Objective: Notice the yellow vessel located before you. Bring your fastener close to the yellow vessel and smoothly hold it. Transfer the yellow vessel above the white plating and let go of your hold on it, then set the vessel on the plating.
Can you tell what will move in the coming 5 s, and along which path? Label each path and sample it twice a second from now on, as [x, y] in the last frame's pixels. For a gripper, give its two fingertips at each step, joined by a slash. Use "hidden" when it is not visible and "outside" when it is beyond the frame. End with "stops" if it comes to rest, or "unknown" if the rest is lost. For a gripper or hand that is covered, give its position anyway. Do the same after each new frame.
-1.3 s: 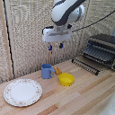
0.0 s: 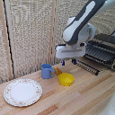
yellow bowl: [66, 79] [66, 79] [66, 79] [66, 79] [66, 79] [66, 79] [66, 73] [65, 61] [58, 57] [47, 60] [35, 63]
gripper: [75, 62]/[65, 64] [77, 70]/[67, 71] [79, 77]/[69, 78] [79, 79]/[69, 80] [77, 80]/[71, 80] [75, 80]/[74, 80] [74, 74]/[74, 74] [74, 60]/[74, 60] [69, 53]/[69, 53] [59, 55]/[58, 55] [46, 60]/[46, 60]

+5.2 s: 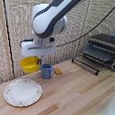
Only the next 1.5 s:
yellow bowl: [30, 65] [19, 74] [21, 83] [23, 91]
gripper: [40, 63]/[40, 63] [28, 72]/[28, 72] [29, 82]/[28, 82] [30, 90]/[30, 90]

